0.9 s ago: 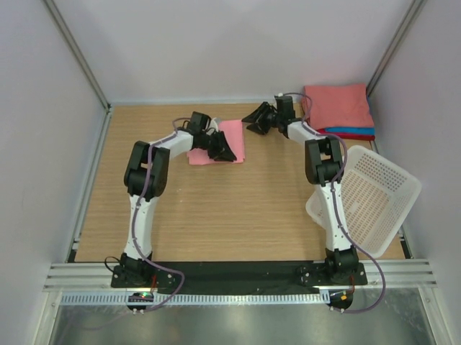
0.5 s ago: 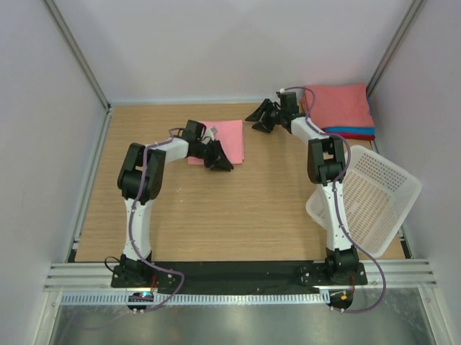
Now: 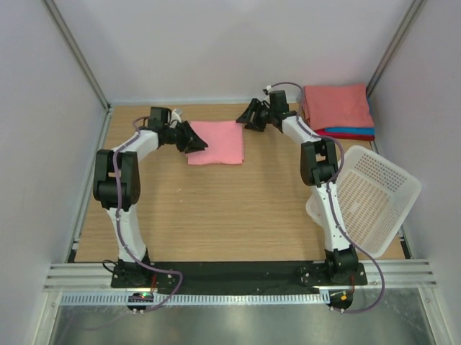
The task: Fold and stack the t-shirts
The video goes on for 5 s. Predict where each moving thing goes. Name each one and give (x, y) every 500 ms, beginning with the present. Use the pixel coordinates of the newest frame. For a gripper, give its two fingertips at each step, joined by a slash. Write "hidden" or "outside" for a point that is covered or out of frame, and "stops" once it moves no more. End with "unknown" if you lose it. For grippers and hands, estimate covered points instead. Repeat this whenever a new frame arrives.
folded pink t-shirt: (216, 142) (216, 142) (213, 141) (212, 141) (212, 142) (215, 143) (256, 144) (289, 140) (314, 117) (328, 104) (336, 100)
robot's left gripper: (206, 148)/(208, 146) (196, 160)/(198, 157) (187, 156)/(189, 154) (185, 156)/(188, 153) (186, 156)/(188, 153) (185, 157)/(187, 154) (180, 154)/(183, 150) (187, 163)/(190, 159) (191, 163)/(194, 160) (193, 160)/(196, 156) (199, 156)/(202, 153)
robot's right gripper: (236, 123)/(245, 128) (234, 122)/(243, 127) (233, 123)/(243, 126) (232, 128)/(241, 131) (231, 129)/(240, 133) (237, 135)/(238, 135) (284, 140)/(284, 140) (312, 122)/(312, 122) (325, 97)/(325, 97) (353, 80)/(354, 80) (357, 81)/(358, 81)

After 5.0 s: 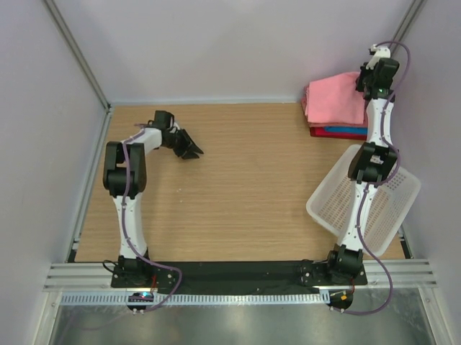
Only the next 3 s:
robot's left gripper: (200, 156)/(203, 153) (204, 155)/(207, 151) (201, 144)/(204, 141) (206, 128)/(211, 124) (194, 149)/(211, 143) (181, 158)/(196, 155) (181, 155)/(196, 150)
robot's right gripper: (358, 80)/(358, 81) (363, 78)/(369, 78) (353, 72)/(369, 77) (276, 93)/(299, 99) (279, 139)/(301, 148) (291, 158)/(314, 167) (293, 161)/(316, 169)

